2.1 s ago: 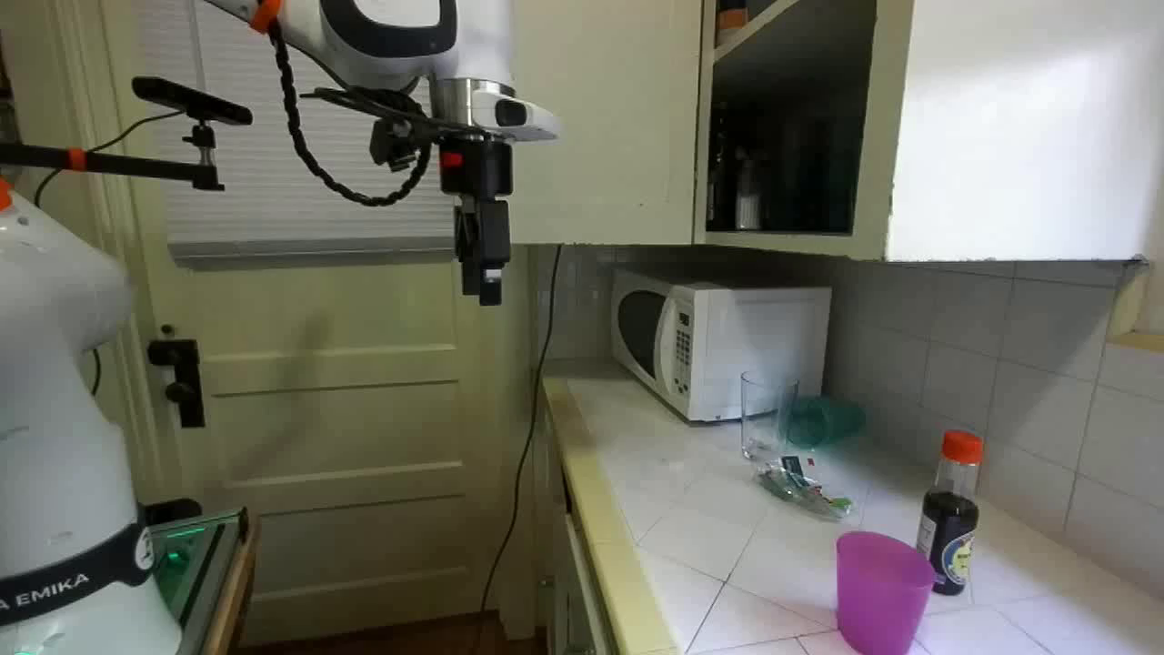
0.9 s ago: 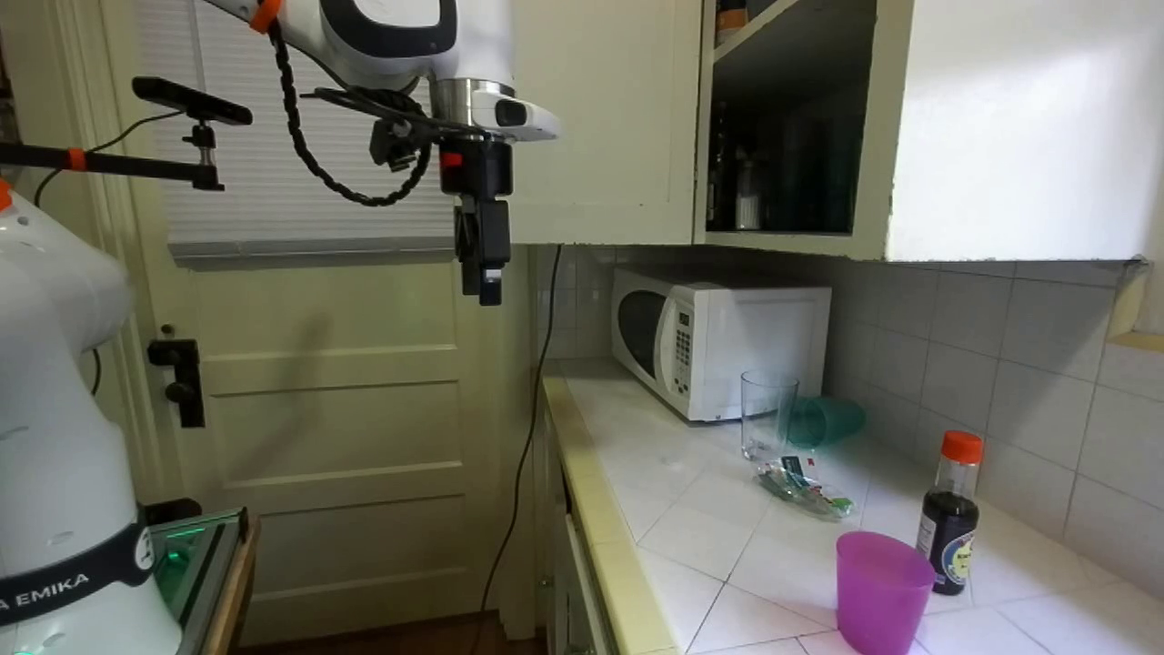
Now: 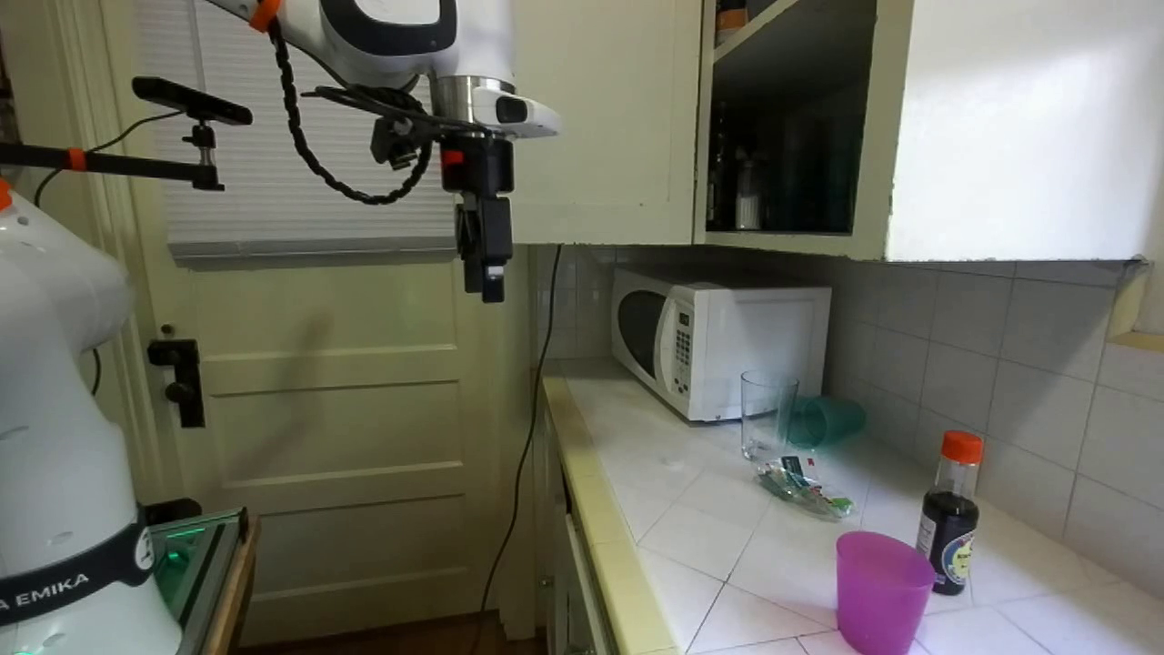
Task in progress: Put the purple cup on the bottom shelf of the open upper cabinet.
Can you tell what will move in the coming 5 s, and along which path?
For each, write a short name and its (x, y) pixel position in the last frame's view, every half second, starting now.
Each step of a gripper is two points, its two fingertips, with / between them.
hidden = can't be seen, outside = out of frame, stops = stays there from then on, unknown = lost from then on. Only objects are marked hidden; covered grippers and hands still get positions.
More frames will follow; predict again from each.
gripper: (494, 303)/(476, 295) (510, 278)/(495, 274) (576, 298)/(547, 300) (612, 317)/(571, 322) (629, 311)/(590, 317) (763, 340)/(705, 350) (785, 431)/(722, 431) (797, 440)/(734, 445) (793, 452)/(733, 473) (799, 510)/(738, 516) (815, 538)/(750, 536)

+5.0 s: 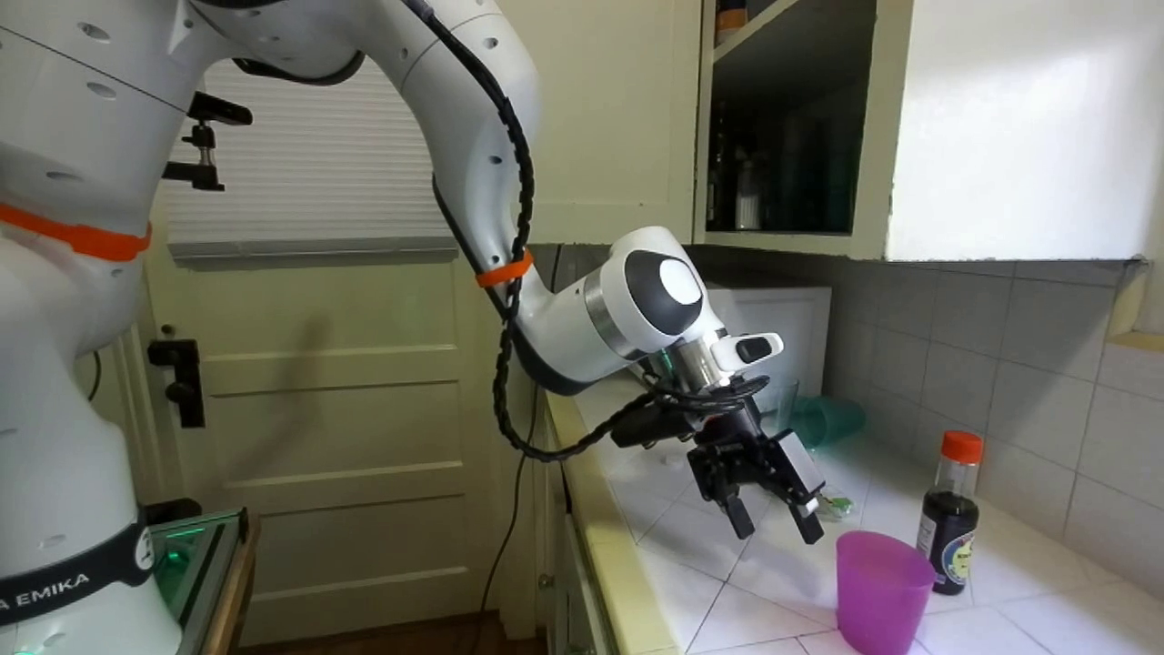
purple plastic cup: (882, 593) (882, 593) (882, 593) (882, 593) (872, 593) (824, 577) (809, 471) (771, 314) (713, 257) (720, 233) (723, 211)
gripper: (815, 538)/(750, 536) (833, 535)/(767, 532) (869, 537)/(796, 533) (881, 544)/(807, 534) (863, 577)/(809, 564) (813, 595)/(803, 591) (812, 496)/(808, 496) (760, 333)/(756, 335) (689, 292)/(686, 294) (707, 262)/(704, 265) (712, 245)/(708, 248)

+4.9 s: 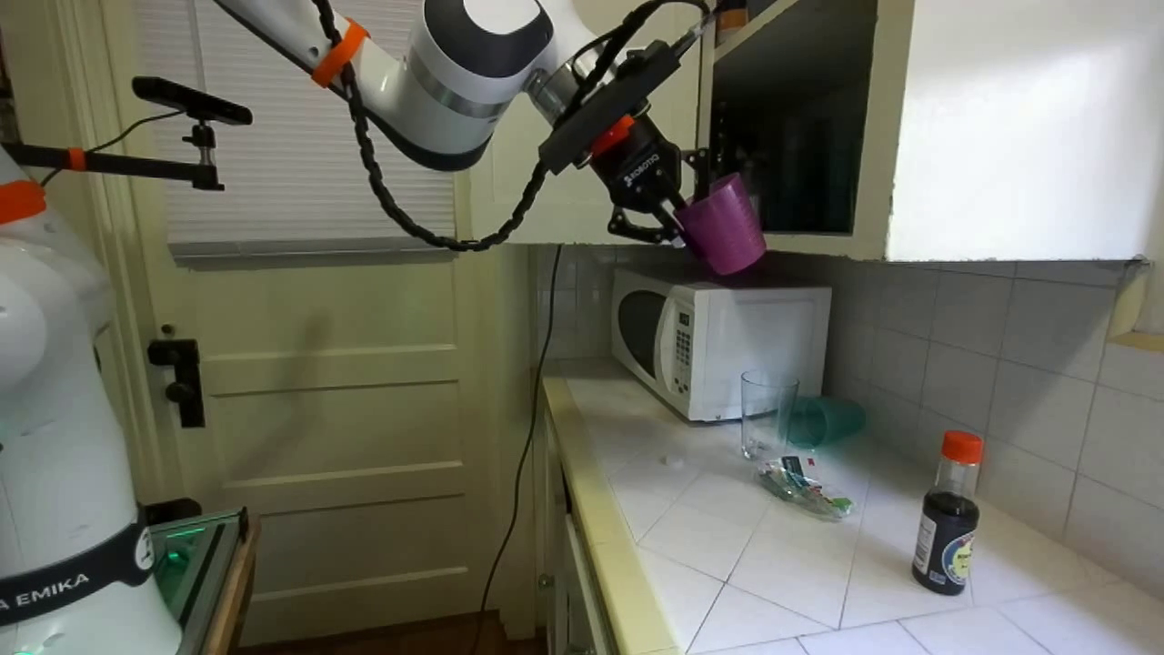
purple plastic cup: (720, 226) (740, 113) (721, 96) (730, 130) (740, 155) (758, 123) (721, 145) (686, 179) (696, 183) (715, 183) (745, 174)
gripper: (708, 255)/(705, 257) (738, 139)/(735, 142) (700, 122)/(697, 124) (694, 133)/(692, 135) (730, 184)/(727, 186) (743, 143)/(740, 144) (704, 161)/(701, 162) (664, 191)/(661, 192) (677, 193)/(674, 193) (689, 205)/(686, 205) (726, 194)/(723, 195)

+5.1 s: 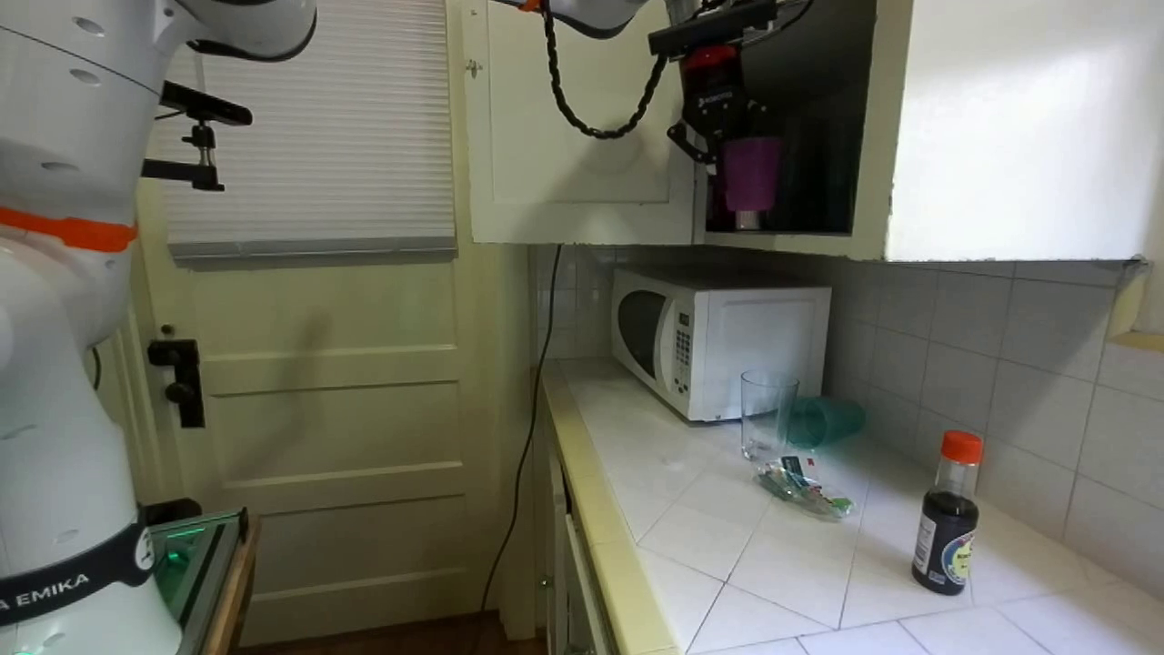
purple plastic cup: (749, 173) (777, 164) (784, 166) (775, 174) (772, 183) (779, 192) (791, 202) stops
gripper: (731, 191)/(728, 192) (762, 183)/(758, 185) (767, 186)/(764, 187) (763, 191)/(759, 192) (755, 198)/(753, 199) (765, 208)/(762, 209) (784, 202)/(758, 213) (801, 178)/(744, 204) (798, 169)/(740, 197) (784, 140)/(730, 174) (726, 112)/(677, 145)

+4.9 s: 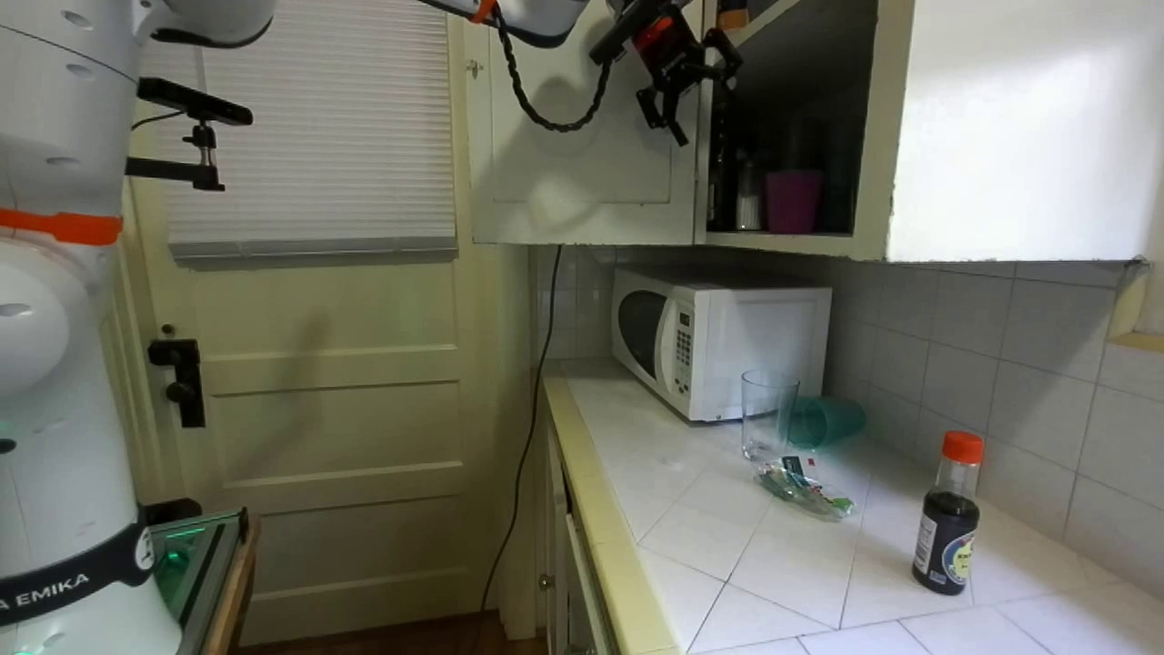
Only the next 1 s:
gripper: (739, 107)/(690, 143) (625, 148)/(584, 164) (578, 164)/(542, 175)

